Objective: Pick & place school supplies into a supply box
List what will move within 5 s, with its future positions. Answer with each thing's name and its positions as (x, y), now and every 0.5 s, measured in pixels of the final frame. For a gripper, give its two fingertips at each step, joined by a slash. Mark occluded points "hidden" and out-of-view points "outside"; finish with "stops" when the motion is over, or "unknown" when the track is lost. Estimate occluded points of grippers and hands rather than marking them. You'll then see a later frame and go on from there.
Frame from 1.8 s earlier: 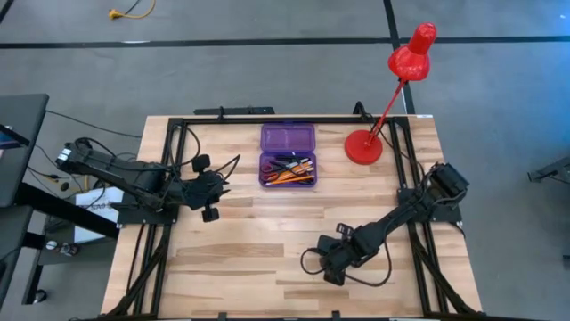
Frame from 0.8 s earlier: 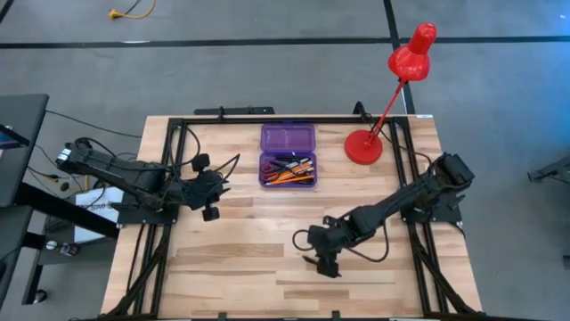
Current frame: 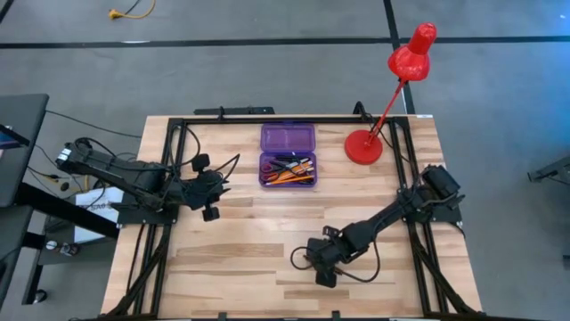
black pen: (322, 266) (323, 265) (325, 264) (326, 264) (325, 264) (324, 265) (324, 264) (323, 262) (318, 251) (312, 241) (311, 245)
robot's right gripper: (317, 265)/(318, 258) (321, 254)/(322, 247) (319, 256)/(321, 249) (310, 260)/(311, 253) (315, 264)/(316, 257) (319, 266)/(320, 258) (320, 267)/(322, 260) (320, 259)/(320, 258) (317, 251)/(317, 251) (310, 226)/(310, 226) (304, 226)/(304, 226)

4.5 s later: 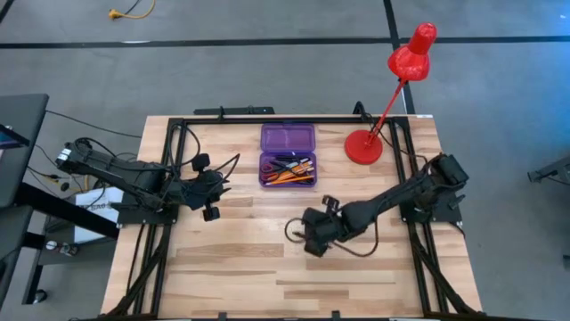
robot's right gripper: (309, 224)/(310, 223) (302, 232)/(302, 231) (296, 253)/(298, 244) (298, 247)/(300, 237) (301, 248)/(302, 240) (304, 245)/(305, 242) (303, 242)/(303, 240) (302, 238)/(302, 238) (302, 238)/(302, 238) (293, 235)/(293, 235) (288, 220)/(288, 220)

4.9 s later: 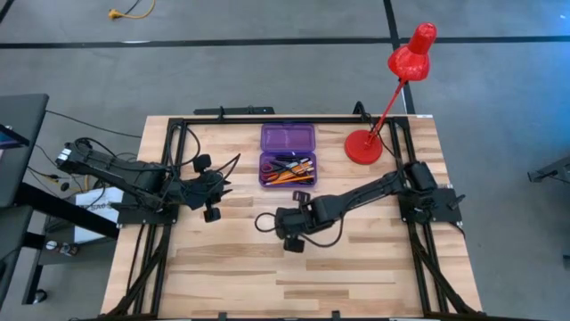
black pen: hidden hidden (296, 235) (296, 235) (296, 235) (296, 235) (295, 235) (291, 232) (284, 227) (282, 205) (285, 172)
robot's left gripper: (231, 184)/(232, 189) (231, 184)/(232, 189) (231, 183)/(232, 189) (231, 184)/(232, 189) (251, 209)/(250, 215) (262, 216)/(262, 221) (250, 214)/(251, 219) (247, 218)/(248, 223) (241, 211)/(242, 216) (238, 206)/(239, 211) (233, 204)/(234, 209)
robot's right gripper: (288, 222)/(288, 222) (285, 234)/(285, 232) (289, 238)/(288, 229) (287, 238)/(286, 229) (296, 236)/(295, 228) (299, 237)/(299, 231) (300, 240)/(301, 237) (296, 241)/(296, 241) (286, 234)/(286, 234) (278, 206)/(278, 206) (280, 174)/(280, 174)

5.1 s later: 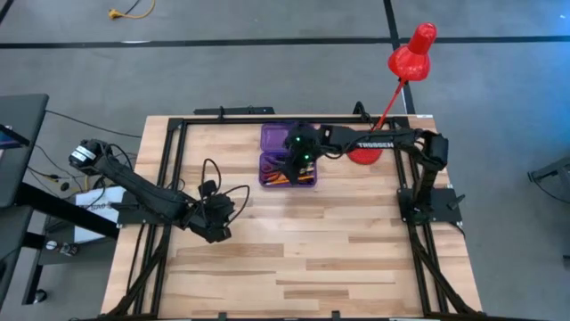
purple supply box: (288, 155) (288, 155) (288, 155) (288, 155) (288, 155) (288, 155) (288, 159) (290, 179) (290, 205) (290, 210) (290, 210)
black pen: (285, 166) (289, 166) (289, 166) (289, 166) (289, 166) (289, 166) (289, 170) (292, 192) (293, 218) stops
robot's left gripper: (232, 205)/(234, 209) (232, 204)/(234, 209) (232, 204)/(234, 209) (232, 203)/(234, 207) (232, 203)/(234, 207) (232, 203)/(234, 207) (232, 203)/(234, 207) (227, 194)/(230, 198) (228, 190)/(231, 194) (234, 190)/(237, 194) (240, 186)/(242, 190)
robot's right gripper: (282, 171)/(282, 171) (291, 164)/(291, 164) (295, 163)/(299, 159) (290, 176)/(291, 170) (287, 185)/(288, 177) (288, 191)/(289, 182) (289, 191)/(289, 190) (293, 214)/(293, 213) (309, 242)/(309, 242) (309, 243)/(308, 239) (308, 232)/(311, 225)

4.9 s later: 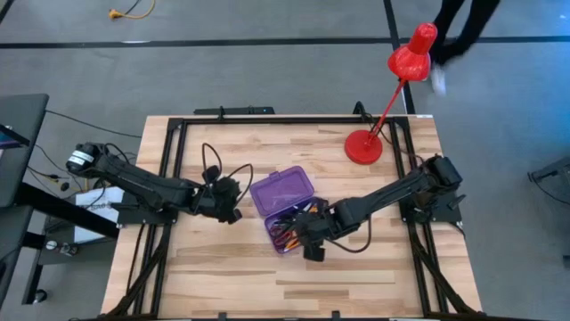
black pen: (295, 222) (295, 222) (295, 222) (295, 222) (297, 222) (302, 220) (298, 212) stops
robot's left gripper: (238, 187)/(241, 191) (243, 183)/(245, 187) (244, 184)/(245, 189) (243, 181)/(245, 186) (244, 179)/(246, 183) (246, 189)/(248, 193) (244, 198)/(245, 201) (243, 198)/(245, 201) (238, 197)/(241, 200) (240, 195)/(246, 202) (241, 196)/(247, 203)
robot's right gripper: (305, 236)/(306, 229) (325, 220)/(330, 216) (326, 211)/(331, 207) (325, 212)/(330, 208) (327, 214)/(327, 214) (324, 203)/(324, 203) (318, 189)/(318, 188) (316, 190)/(318, 186) (325, 196)/(328, 192) (334, 209)/(338, 206) (325, 209)/(332, 205)

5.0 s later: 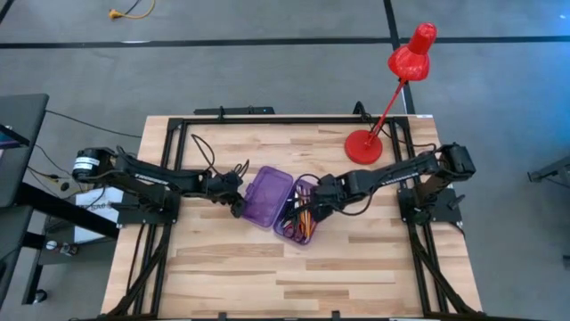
purple supply box: (284, 206) (284, 206) (283, 206) (280, 207) (279, 207) (280, 207) (277, 208) (273, 218) stops
black pen: (297, 210) (297, 210) (297, 210) (295, 210) (294, 211) (292, 212) (292, 213) (284, 228) stops
robot's right gripper: (325, 209)/(332, 205) (324, 209)/(331, 205) (323, 206)/(327, 204) (321, 206)/(325, 204) (319, 206)/(323, 204) (316, 207)/(320, 205) (316, 208)/(321, 206) (311, 207)/(315, 204) (298, 224)/(299, 220) (305, 239)/(307, 235) (308, 227)/(311, 223)

